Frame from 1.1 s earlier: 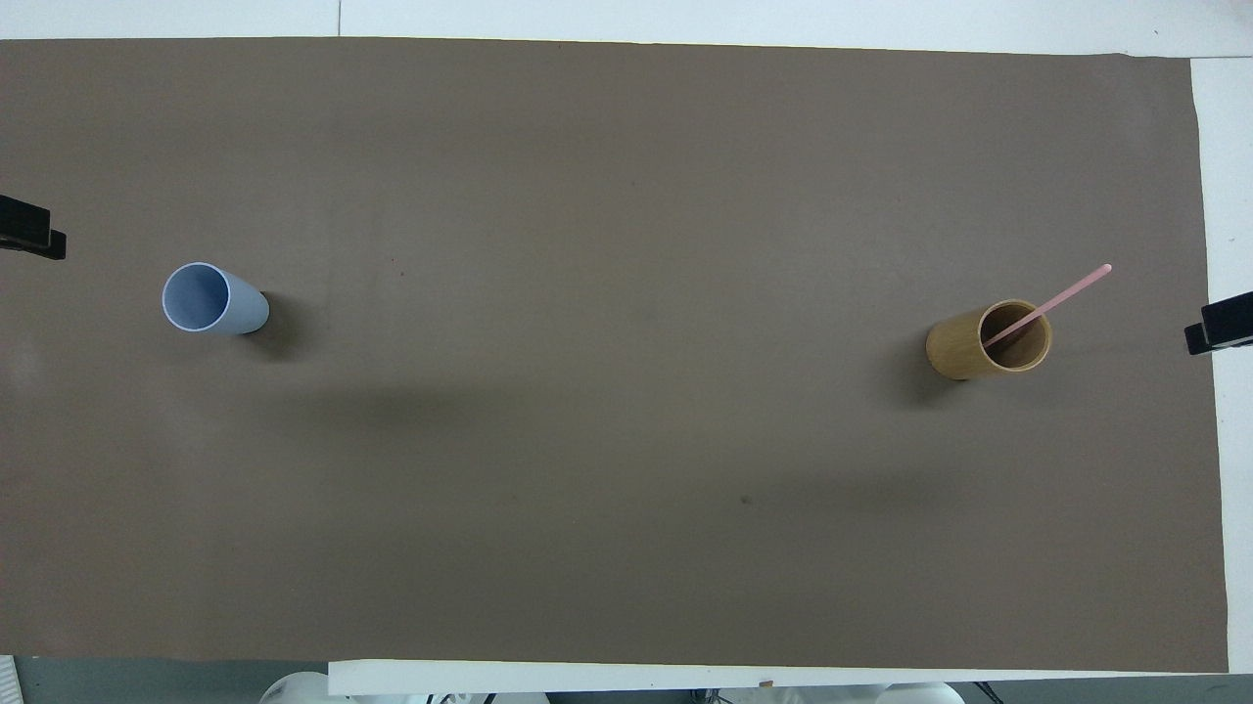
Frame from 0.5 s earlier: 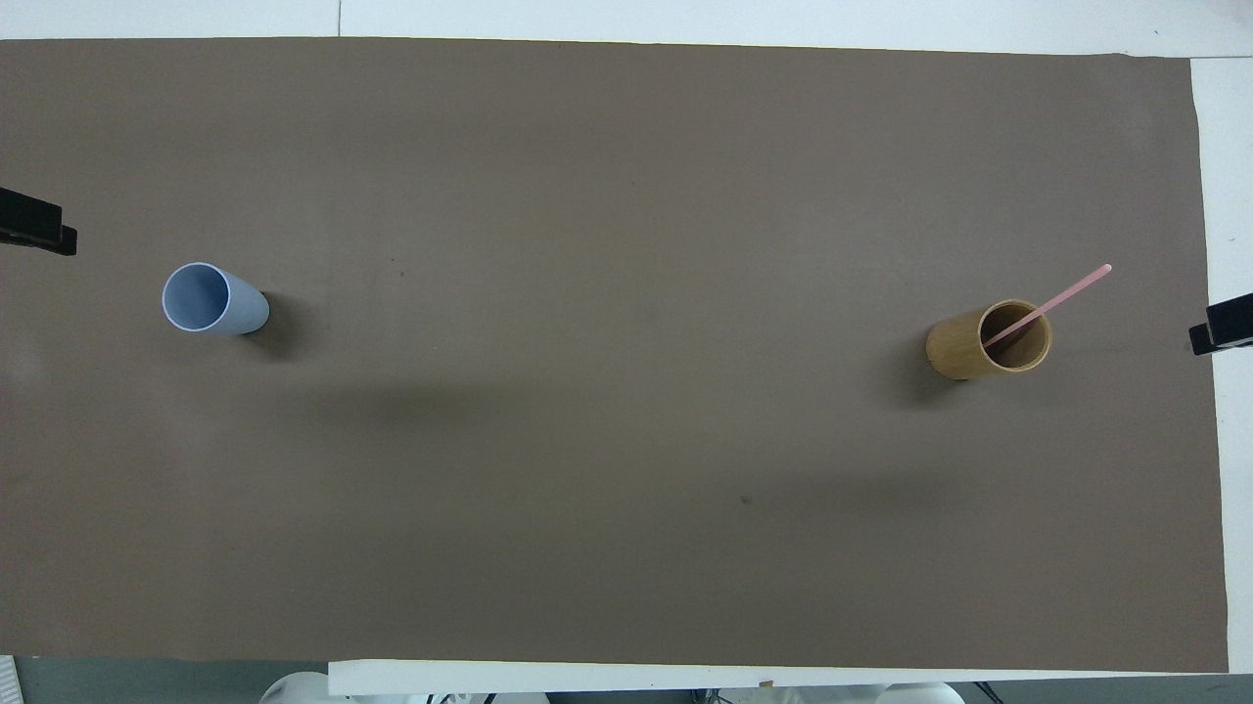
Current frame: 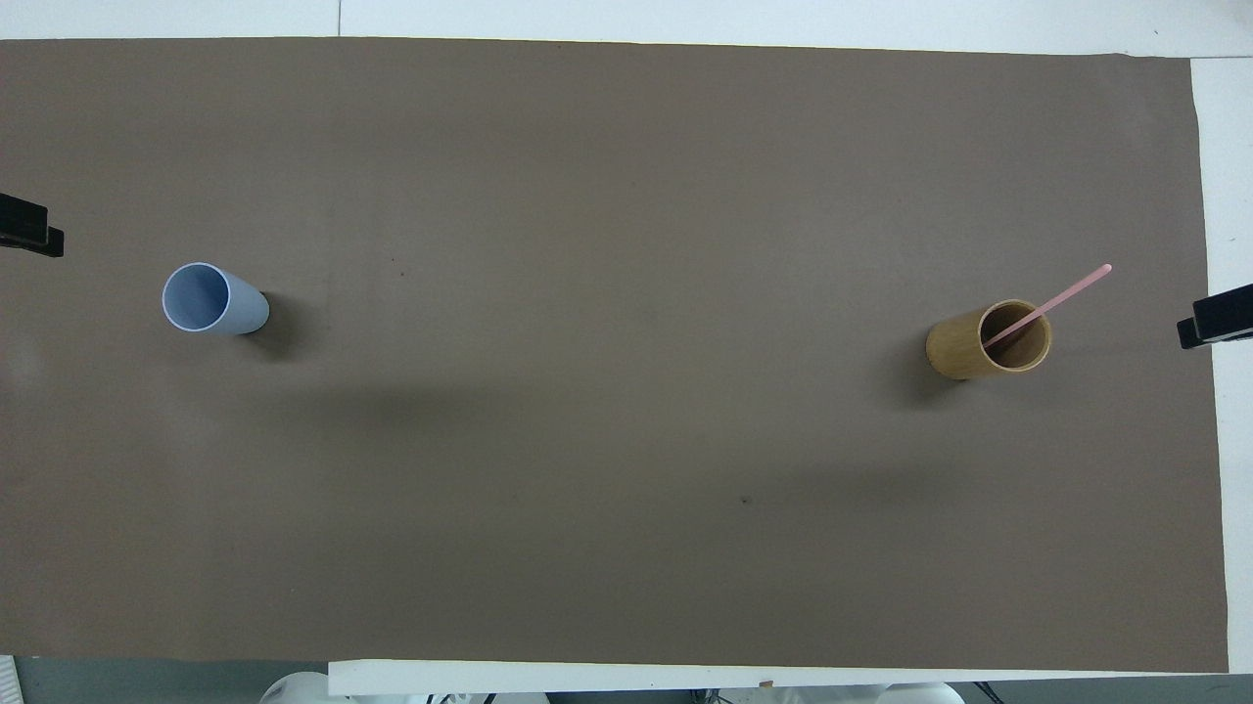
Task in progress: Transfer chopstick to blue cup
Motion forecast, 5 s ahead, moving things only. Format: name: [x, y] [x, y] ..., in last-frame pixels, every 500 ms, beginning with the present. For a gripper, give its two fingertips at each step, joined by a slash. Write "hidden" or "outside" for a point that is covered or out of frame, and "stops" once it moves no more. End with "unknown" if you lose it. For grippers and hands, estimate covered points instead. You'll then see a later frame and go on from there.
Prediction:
blue cup: [213, 299] [213, 299] [213, 299] [213, 299] [213, 299] [213, 299] [213, 299] [213, 299] [214, 299] [224, 296] [426, 313]
robot's left gripper: [48, 242]/outside [48, 243]/outside [48, 243]/outside [48, 243]/outside [48, 243]/outside [48, 243]/outside [48, 243]/outside [116, 257]/[17, 263] [180, 305]/[106, 316] [178, 301]/[170, 302] [415, 318]/[412, 319]
robot's right gripper: outside/[1186, 336] [1248, 307]/[1143, 312] [1215, 296]/[1118, 299] [1160, 311]/[1074, 313] [1146, 313]/[1063, 315] [1142, 305]/[1059, 307] [1140, 302]/[1057, 304] [1114, 282]/[1038, 278] [1097, 284]/[1035, 282] [1084, 296]/[1046, 295] [1080, 297]/[1046, 296]

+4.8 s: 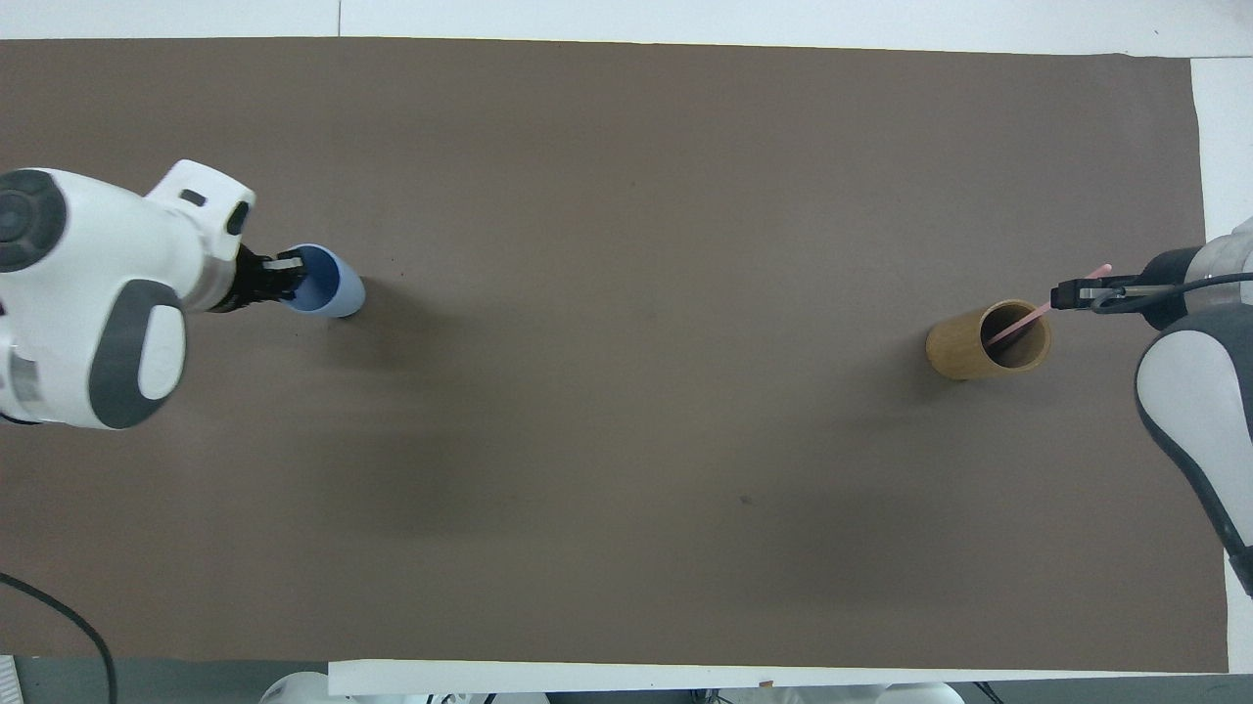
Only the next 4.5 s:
blue cup: [319, 282] [560, 352] stops
pink chopstick: [1036, 315] [1036, 315] [1060, 309] [1106, 296] [1049, 250] [684, 276] [590, 311] [593, 323] [595, 370] [597, 374]
bamboo cup: [989, 340] [989, 340] [1035, 349] stops
robot's left gripper: [279, 289]/[276, 290] [530, 364]/[527, 365] [551, 334]/[507, 354] [413, 290]/[330, 328] [75, 282]/outside [35, 260]/outside [55, 265]/outside stops
robot's right gripper: [1080, 298]/[1046, 297] [1077, 295]/[1048, 295] [1072, 283]/[1064, 283] [1130, 259]/[1121, 260] [1105, 204]/[1094, 204] [681, 222]/[671, 219] [614, 266]/[605, 264] [618, 274]/[600, 270] [781, 226]/[690, 209] [1251, 281]/[1121, 286]

